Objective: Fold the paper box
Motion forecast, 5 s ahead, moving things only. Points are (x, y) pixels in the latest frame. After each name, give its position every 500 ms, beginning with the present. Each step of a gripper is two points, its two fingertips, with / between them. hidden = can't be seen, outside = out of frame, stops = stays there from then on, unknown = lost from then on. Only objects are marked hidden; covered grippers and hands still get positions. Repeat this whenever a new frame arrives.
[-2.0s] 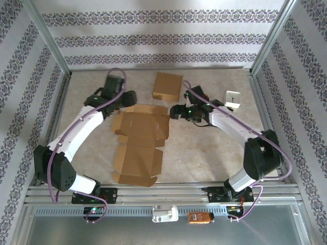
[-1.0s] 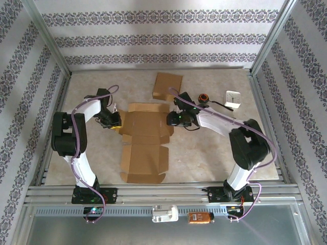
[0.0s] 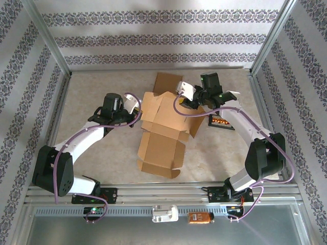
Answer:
unfolded brown cardboard box: (167, 132) (166, 127) (168, 119) (174, 128) (175, 129) (174, 129) (174, 129) (175, 129) (176, 130) stops
robot's left gripper: (142, 113)/(142, 113) (140, 109)/(144, 112) (135, 102)/(141, 99) (152, 110)/(154, 107) (162, 103)/(163, 101) (167, 106)/(170, 102) (150, 111)/(157, 110) (154, 121)/(162, 122) (161, 121)/(168, 121) (169, 121)/(174, 122) (154, 110)/(163, 112)
robot's right gripper: (180, 101)/(182, 94) (181, 99)/(181, 98) (181, 96)/(181, 96) (178, 105)/(178, 105) (178, 106)/(178, 106) (178, 106)/(178, 106) (179, 107)/(179, 106) stops

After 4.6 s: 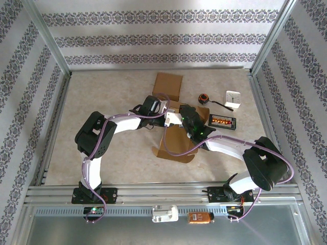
robot's left gripper: (168, 121)/(174, 122) (147, 104)/(157, 106) (145, 108)/(154, 111) (151, 111)/(152, 111) (153, 107)/(153, 108) (156, 110)/(156, 110) (157, 107)/(157, 107) (160, 103)/(160, 103) (164, 106)/(164, 106) (162, 107)/(162, 107) (155, 106)/(161, 110)
robot's right gripper: (181, 107)/(182, 106) (181, 107)/(181, 107) (182, 108)/(182, 107) (178, 117)/(182, 107) (184, 96)/(198, 90) (191, 94)/(201, 96) (187, 108)/(192, 110) (184, 109)/(189, 110) (185, 109)/(195, 110) (181, 117)/(191, 104) (187, 106)/(187, 106)

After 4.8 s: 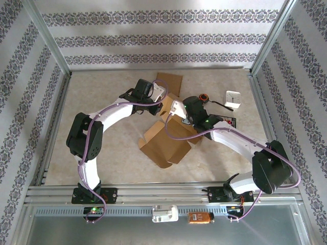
robot's left gripper: (161, 107)/(161, 107) (153, 97)/(159, 97) (164, 97)/(167, 90) (166, 94)/(167, 91) (168, 97)/(169, 95) (175, 108)/(176, 107) (165, 100)/(167, 97) (168, 100)/(169, 98) (160, 99)/(162, 95) (166, 96)/(168, 94) (174, 108)/(175, 106)

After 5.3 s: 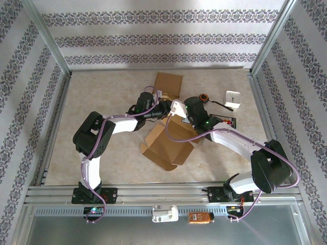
robot's left gripper: (175, 109)/(177, 106) (154, 104)/(161, 106) (152, 106)/(158, 111) (161, 107)/(161, 107) (164, 104)/(164, 104) (166, 102)/(166, 102) (168, 104)/(168, 104) (171, 107)/(171, 107) stops
robot's right gripper: (187, 106)/(187, 106) (187, 107)/(187, 106) (185, 107)/(186, 106) (183, 109)/(184, 105) (177, 108)/(190, 94) (190, 99)/(198, 103) (189, 105)/(196, 109) (191, 99)/(201, 102) (183, 113)/(193, 114) (185, 117)/(192, 117) (187, 118)/(193, 116)

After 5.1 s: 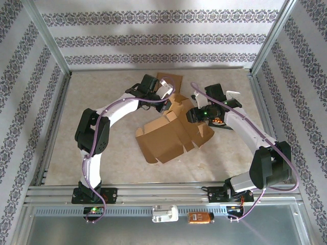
unfolded brown cardboard box: (174, 130) (177, 133) (178, 141) (173, 137) (169, 134) (167, 136) (167, 137) (167, 138) (166, 138) (164, 135) (163, 132)
robot's left gripper: (171, 106)/(171, 106) (173, 113)/(173, 113) (170, 120)/(171, 120) (167, 113)/(168, 113) (160, 121)/(164, 121) (159, 118)/(165, 122) (143, 105)/(148, 111) (154, 109)/(157, 116) (161, 112)/(164, 119) (164, 113)/(166, 117) (165, 113)/(165, 113)
robot's right gripper: (188, 117)/(194, 116) (190, 117)/(196, 115) (186, 120)/(193, 116) (181, 110)/(188, 105) (174, 111)/(180, 105) (176, 116)/(181, 109) (176, 117)/(180, 110) (175, 118)/(179, 110) (173, 119)/(177, 111) (170, 120)/(176, 111) (175, 108)/(187, 103)

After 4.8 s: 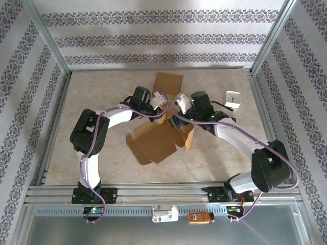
unfolded brown cardboard box: (162, 132) (164, 131) (166, 131) (167, 130) (167, 128) stops
robot's left gripper: (164, 113)/(165, 113) (166, 112)/(168, 115) (168, 111)/(168, 112) (152, 108)/(155, 109) (142, 105)/(155, 106) (140, 95)/(151, 92) (151, 102)/(159, 98) (151, 102)/(158, 99) stops
robot's right gripper: (169, 118)/(179, 109) (177, 105)/(188, 104) (176, 112)/(186, 112) (194, 92)/(205, 97) (188, 97)/(199, 104) (175, 101)/(187, 110) (173, 100)/(181, 106) (171, 103)/(180, 109) (175, 100)/(188, 108) (172, 103)/(183, 110) (172, 102)/(178, 107)

